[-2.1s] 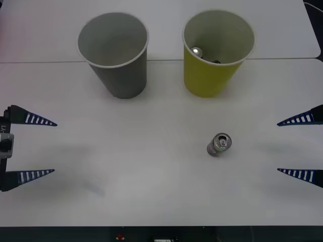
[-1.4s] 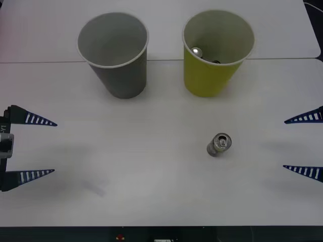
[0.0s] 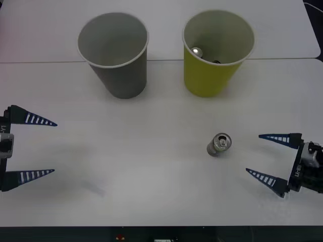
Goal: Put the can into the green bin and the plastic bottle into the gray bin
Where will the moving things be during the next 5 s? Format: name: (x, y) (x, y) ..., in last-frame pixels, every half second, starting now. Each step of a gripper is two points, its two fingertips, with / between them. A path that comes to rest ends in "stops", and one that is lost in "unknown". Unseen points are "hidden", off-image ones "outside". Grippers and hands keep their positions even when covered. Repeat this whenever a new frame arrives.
dark soda can: (219, 145) (219, 145) (219, 145) (219, 145) (220, 143) (224, 142) (238, 140) (252, 132) (263, 124) (271, 94) (279, 63)
robot's right gripper: (248, 168)/(260, 138) (230, 162)/(243, 135) (212, 157)/(224, 132) (205, 153)/(217, 131) (210, 143)/(211, 140) (213, 141)/(214, 139) (227, 138)/(228, 136) (240, 129)/(241, 127) (251, 121)/(252, 120) (263, 104)/(265, 102) (267, 63)/(268, 62)

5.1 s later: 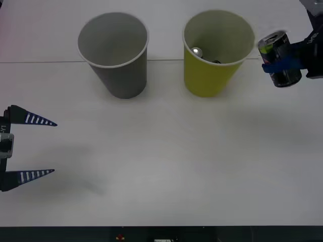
dark soda can: (280, 59) (264, 31) (244, 17) (235, 20) (229, 36) (223, 51) (218, 63) stops
robot's right gripper: (265, 60)/(267, 58) (251, 33)/(252, 32) (233, 19)/(234, 18) (226, 23)/(229, 20) (217, 30)/(237, 8) (226, 23)/outside (257, 46)/(267, 13) (272, 82)/(275, 41) (276, 115)/(278, 72) (274, 137)/(275, 95) (275, 149)/(275, 107)

